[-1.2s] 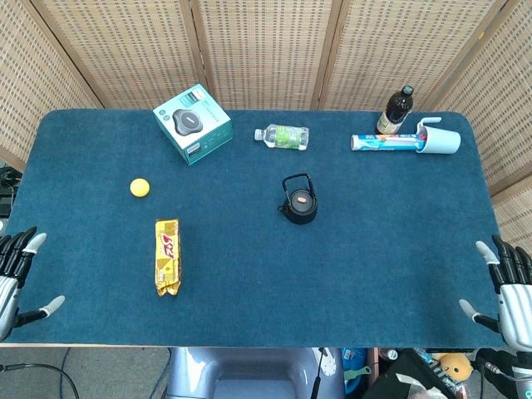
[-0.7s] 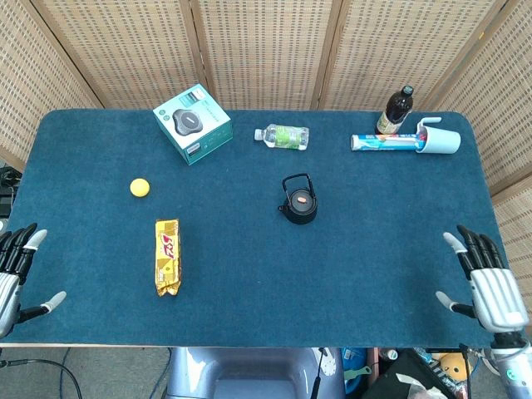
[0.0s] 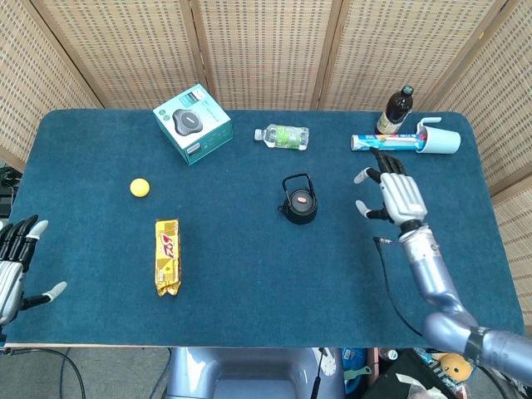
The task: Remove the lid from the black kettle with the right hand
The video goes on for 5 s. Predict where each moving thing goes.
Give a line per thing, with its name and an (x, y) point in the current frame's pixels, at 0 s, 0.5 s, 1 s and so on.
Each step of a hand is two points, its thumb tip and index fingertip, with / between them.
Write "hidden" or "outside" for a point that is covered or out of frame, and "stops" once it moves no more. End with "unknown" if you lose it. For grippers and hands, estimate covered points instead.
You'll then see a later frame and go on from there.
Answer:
black kettle lid: (302, 200) (302, 200) (302, 200) (302, 200) (302, 200) (302, 201) (303, 199) (313, 207) (328, 231) (333, 243) (333, 243)
left robot hand: (66, 283)/(47, 221) (63, 282)/(44, 220) (60, 280)/(39, 218) (56, 277)/(33, 216) (56, 277)/(33, 215) (56, 277)/(33, 214) (57, 278)/(34, 215) (58, 281)/(35, 218) stops
right robot hand: (357, 202)/(356, 182) (319, 203)/(317, 189) (303, 205)/(301, 192) (297, 204)/(297, 193) (298, 204)/(298, 196) (299, 204)/(299, 197) (301, 201)/(300, 196) (311, 209)/(308, 203) (333, 235)/(327, 221) (350, 252)/(340, 221) (356, 247)/(345, 207)

